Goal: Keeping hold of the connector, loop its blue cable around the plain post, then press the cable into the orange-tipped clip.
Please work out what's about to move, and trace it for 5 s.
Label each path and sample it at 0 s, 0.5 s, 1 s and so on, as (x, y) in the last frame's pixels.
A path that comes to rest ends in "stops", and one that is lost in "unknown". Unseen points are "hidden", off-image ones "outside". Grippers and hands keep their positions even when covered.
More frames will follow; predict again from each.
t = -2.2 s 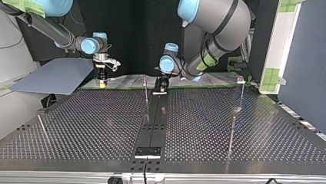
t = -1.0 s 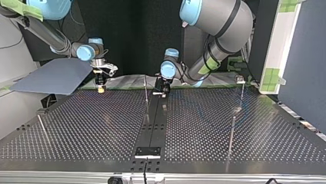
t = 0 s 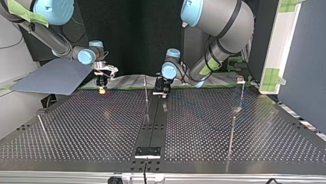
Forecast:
blue cable with connector: (192, 103) (193, 102) (194, 99) (195, 96) (193, 95) (193, 95) (193, 96) (194, 96) stops
robot's left gripper: (164, 96) (163, 91) (154, 83) (156, 72) (150, 70) (147, 71) (148, 71) (151, 69) (155, 70) (155, 67) (155, 61)

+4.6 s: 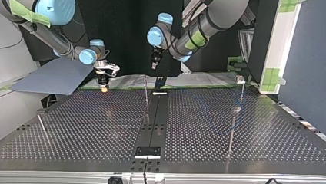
blue cable with connector: (195, 98) (195, 98) (195, 98) (194, 98) (189, 98) (184, 98) (180, 97) stops
robot's left gripper: (155, 66) (155, 61) (161, 62) (167, 56) (173, 47) (177, 43) (177, 46) stops
robot's right gripper: (105, 89) (106, 88) (106, 88) (105, 88) (99, 94) (89, 101) (81, 99) (81, 96) stops

